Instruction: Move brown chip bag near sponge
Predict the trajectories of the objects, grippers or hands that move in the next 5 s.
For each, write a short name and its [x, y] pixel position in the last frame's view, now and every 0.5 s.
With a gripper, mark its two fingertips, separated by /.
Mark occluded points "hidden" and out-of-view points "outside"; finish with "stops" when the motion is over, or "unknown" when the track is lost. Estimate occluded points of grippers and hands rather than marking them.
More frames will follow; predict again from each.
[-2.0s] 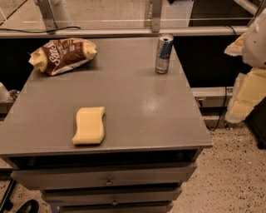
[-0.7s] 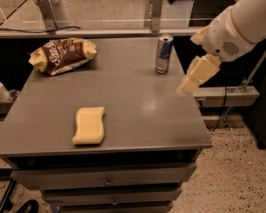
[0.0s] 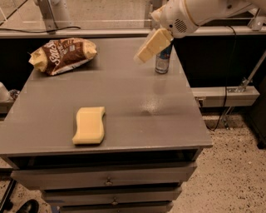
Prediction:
brown chip bag: [63, 56] [63, 56] [63, 56] [63, 56] [63, 56] [63, 56] [58, 55] [55, 55] stops
robot gripper: [138, 60]/[153, 15] [138, 59]/[153, 12] [133, 51]/[147, 2] [124, 48]/[133, 2] [110, 53]/[111, 10] [100, 54]/[102, 12] [87, 55]/[92, 16] [79, 62]/[87, 26] [76, 63]/[83, 32] [74, 61]/[81, 35] [71, 59]/[79, 39]

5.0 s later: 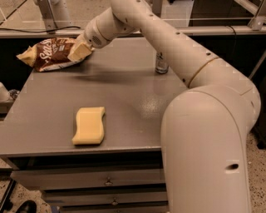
brown chip bag: [54, 54] [58, 54] [61, 55] [66, 57] [74, 62] [80, 71] [86, 79] [94, 85] [101, 89] [98, 87] [97, 87]
robot gripper: [71, 59]/[79, 39] [77, 56]/[80, 45] [81, 55]/[83, 48] [86, 56]/[88, 50] [94, 62]/[95, 55] [101, 72]/[101, 65] [108, 82]/[108, 74] [119, 85]/[120, 78] [130, 86]/[130, 79] [128, 84]/[128, 77] [119, 86]/[124, 68]

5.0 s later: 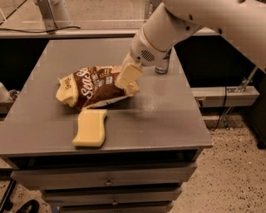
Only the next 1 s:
robot gripper: [119, 86]/[124, 68] [119, 90]/[132, 45] [125, 87]/[136, 37]

